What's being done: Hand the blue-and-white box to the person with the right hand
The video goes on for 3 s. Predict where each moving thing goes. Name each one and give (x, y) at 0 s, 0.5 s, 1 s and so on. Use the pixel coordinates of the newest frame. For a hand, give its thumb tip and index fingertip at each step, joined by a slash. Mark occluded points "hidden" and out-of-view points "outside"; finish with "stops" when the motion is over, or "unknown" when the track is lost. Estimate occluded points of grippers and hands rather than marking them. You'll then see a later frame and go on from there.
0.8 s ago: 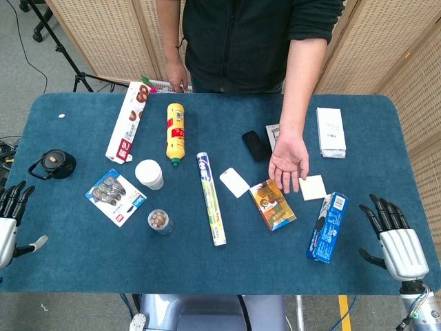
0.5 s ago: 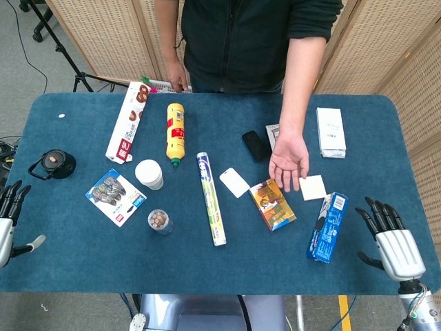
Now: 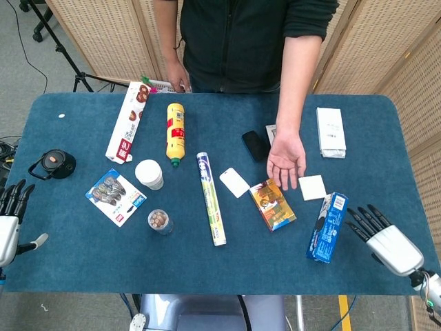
blue-and-white box: (327, 228) (327, 228) (329, 223) (331, 209) (323, 187) (299, 176) (285, 174)
left robot hand: (47, 235)/(34, 185) (45, 233)/(32, 183) (45, 232)/(31, 183) (45, 232)/(30, 182) (44, 232)/(29, 182) stops
right robot hand: (373, 254)/(346, 222) (328, 246)/(306, 227) (330, 244)/(312, 223) (328, 232)/(316, 206) (310, 207)/(304, 176) (283, 193)/(279, 159) (269, 190)/(266, 155)

